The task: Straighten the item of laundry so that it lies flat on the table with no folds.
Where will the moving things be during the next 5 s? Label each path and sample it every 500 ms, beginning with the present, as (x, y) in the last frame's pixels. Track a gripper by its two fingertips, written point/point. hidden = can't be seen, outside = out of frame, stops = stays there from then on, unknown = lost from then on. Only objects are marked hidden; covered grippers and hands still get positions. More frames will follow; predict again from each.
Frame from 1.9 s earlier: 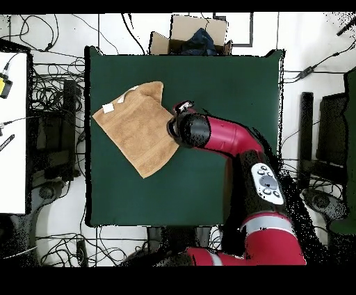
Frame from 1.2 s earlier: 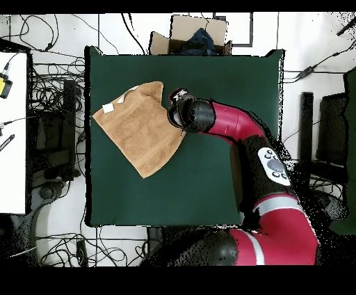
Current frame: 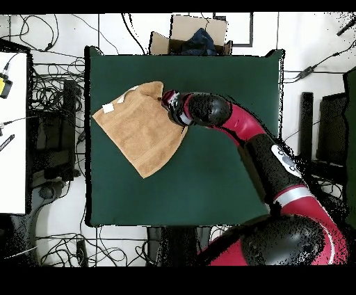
robot gripper: (160, 99)/(165, 109) (149, 102)/(157, 110) (142, 111)/(152, 117) (143, 118)/(154, 124) (152, 123)/(164, 128) (152, 119)/(164, 125) (153, 115)/(163, 120) (155, 115)/(163, 119) (157, 116)/(161, 118) stops

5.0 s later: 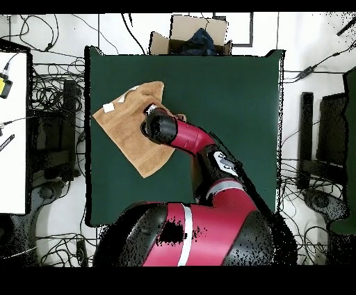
tan towel: (141, 126) (140, 127) (137, 129) (137, 130) (139, 130) (143, 129) (150, 128) (170, 125) (176, 124) stops
robot gripper: (157, 115)/(160, 117) (154, 117)/(158, 119) (148, 125)/(153, 129) (156, 140)/(165, 146) (177, 144)/(184, 149) (187, 140)/(190, 143) (196, 133)/(200, 136) (223, 114)/(230, 119) (251, 103)/(261, 109) (258, 100)/(267, 106) (239, 98)/(249, 104)

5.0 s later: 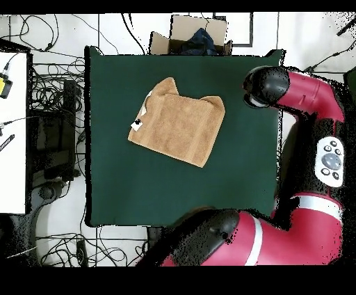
robot gripper: (239, 98)/(249, 104) (219, 97)/(229, 102) (201, 99)/(211, 104) (182, 103)/(192, 109) (171, 108)/(181, 113) (172, 108)/(181, 113) (175, 107)/(180, 111) (176, 107)/(180, 110) (176, 107)/(179, 110) (173, 108)/(176, 111) (164, 111)/(168, 114)

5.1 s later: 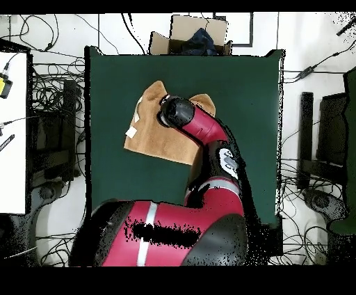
robot gripper: (162, 111)/(166, 115) (149, 121)/(158, 127) (141, 121)/(151, 127) (150, 105)/(160, 110) (154, 94)/(164, 99) (153, 91)/(158, 94) (149, 90)/(153, 92) (141, 88)/(146, 91) (131, 83)/(139, 87) (126, 79)/(137, 84) (129, 79)/(139, 84)

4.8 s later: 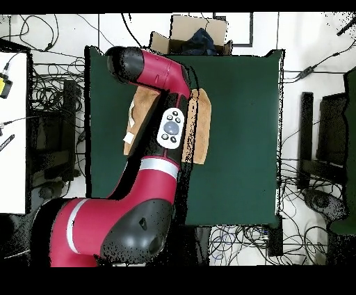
tan towel: (167, 123) (167, 123) (167, 123) (167, 123) (167, 123) (166, 120) (165, 114) (163, 108) stops
robot gripper: (127, 78)/(137, 83) (131, 80)/(142, 85) (135, 86)/(145, 91) (136, 88)/(146, 93) (139, 86)/(143, 89) (140, 79)/(143, 81) (140, 68)/(144, 70) (142, 59)/(145, 61) (146, 61)/(155, 65) (145, 70)/(156, 75) (142, 71)/(153, 75)

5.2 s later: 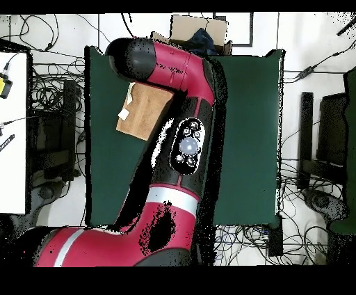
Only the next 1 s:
robot gripper: (140, 70)/(152, 75) (148, 77)/(160, 82) (157, 85)/(168, 90)

